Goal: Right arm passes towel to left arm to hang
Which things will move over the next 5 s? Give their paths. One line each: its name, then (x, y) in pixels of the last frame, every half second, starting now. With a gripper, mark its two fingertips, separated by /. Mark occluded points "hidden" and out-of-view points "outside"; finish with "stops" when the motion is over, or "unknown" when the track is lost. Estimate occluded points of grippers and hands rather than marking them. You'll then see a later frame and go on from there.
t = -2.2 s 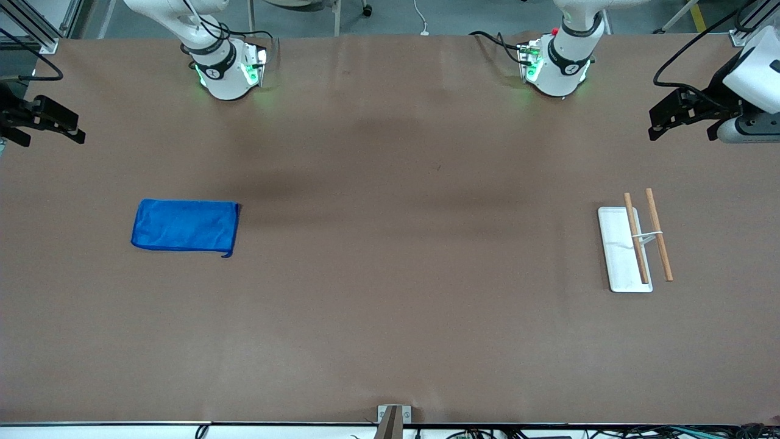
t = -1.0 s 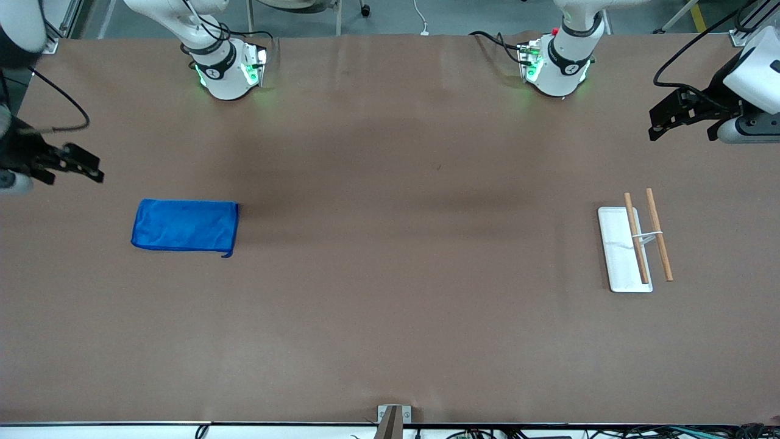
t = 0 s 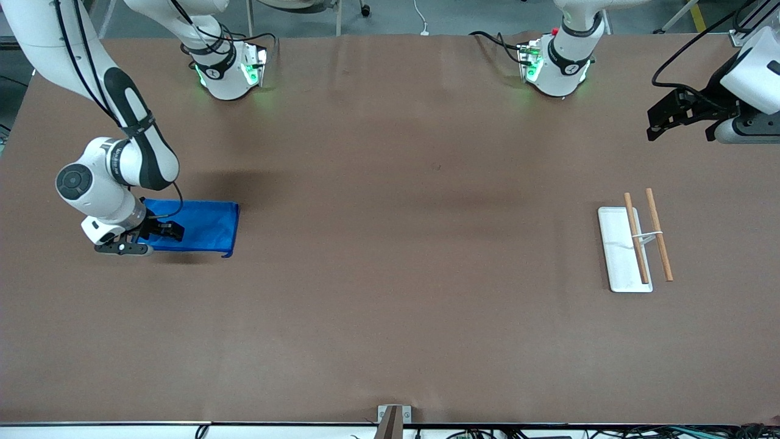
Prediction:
blue towel: (185, 227) (185, 227) (185, 227) (185, 219) (191, 210) (260, 205) (332, 193) (400, 161) (431, 138) (454, 132) (468, 125)
robot's left gripper: (651, 137)/(705, 137) (650, 137)/(704, 137) (650, 137)/(704, 137) (650, 137)/(704, 137) (650, 138)/(703, 138) (595, 141)/(637, 150) (554, 128)/(573, 148) (520, 146)/(515, 177) (496, 145)/(477, 170) (479, 154)/(457, 173) (484, 137)/(463, 153)
robot's right gripper: (146, 236)/(177, 237) (147, 231)/(177, 233) (157, 230)/(177, 231) (169, 223)/(173, 224) (173, 211)/(177, 211) (229, 205)/(232, 205) (323, 193)/(325, 191) (397, 155)/(399, 153) (428, 136)/(428, 134) (457, 119)/(456, 116) (469, 114)/(469, 111)

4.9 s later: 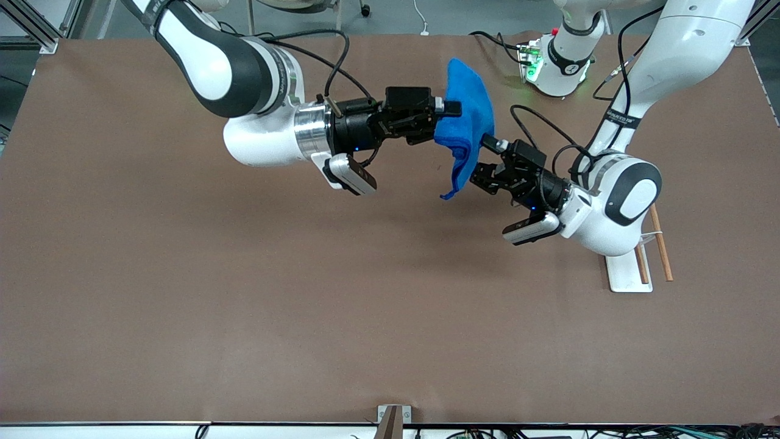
blue towel: (467, 123) (475, 137) (483, 150) (497, 166) (516, 185) (551, 199) (576, 213) (591, 221) (602, 222) (605, 222) (611, 223)
robot's left gripper: (482, 138)/(460, 156) (489, 141)/(480, 148) (500, 150)/(499, 150) (520, 156)/(520, 157) (534, 174)/(534, 174) (557, 188)/(557, 189) (579, 207)/(580, 207) (592, 208)/(593, 208) (601, 206)/(602, 206) (603, 210)/(604, 210) (623, 215)/(624, 215)
robot's right gripper: (470, 110)/(469, 106) (469, 129)/(469, 125) (468, 130)/(468, 127) (442, 168)/(442, 147) (369, 224)/(387, 203) (259, 257)/(284, 245) (119, 243)/(151, 235) (17, 196)/(64, 191) outside/(36, 151) (3, 156)/(53, 153) (3, 157)/(53, 154)

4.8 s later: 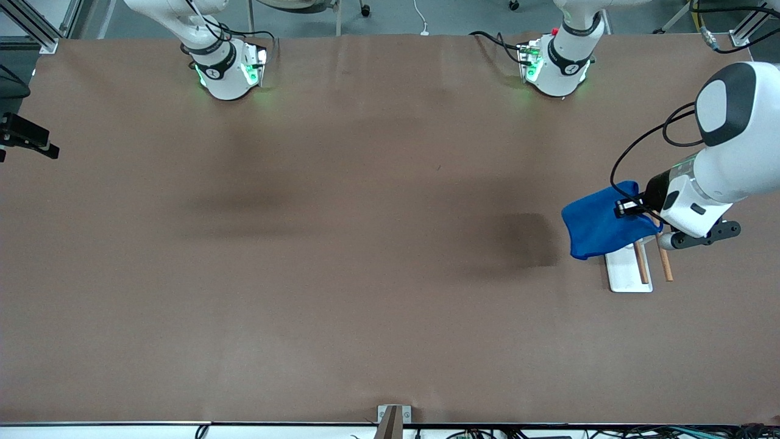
blue towel: (607, 222) (620, 225) (633, 231) (640, 234) (642, 234) (647, 232) (652, 231) (655, 230) (658, 229) (638, 232) (631, 233)
robot's left gripper: (617, 214)/(618, 214) (636, 221)/(637, 221) (648, 224)/(649, 224) (655, 228)/(656, 228) (666, 227)/(666, 227) (675, 225)/(676, 225) (686, 221)/(687, 221) (689, 219)/(691, 219) (695, 220)/(697, 220) (693, 223)/(710, 221) (709, 228)/(753, 224)

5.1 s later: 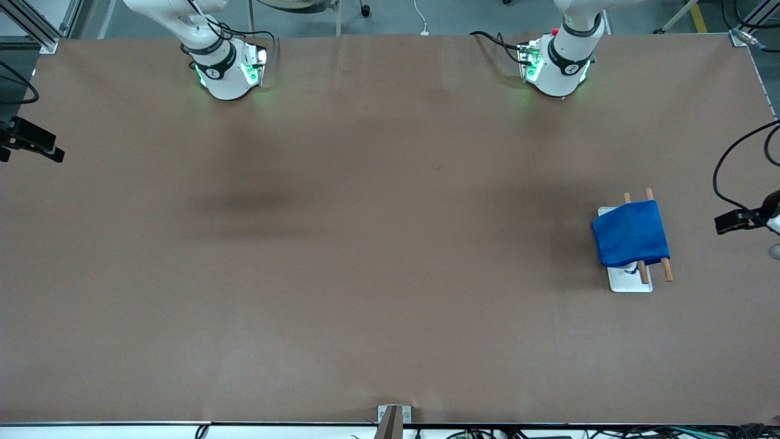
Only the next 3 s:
robot's left gripper: (720, 231)/(768, 227) (720, 192)/(776, 192) (671, 143)/(723, 139) (650, 138)/(702, 134) stops

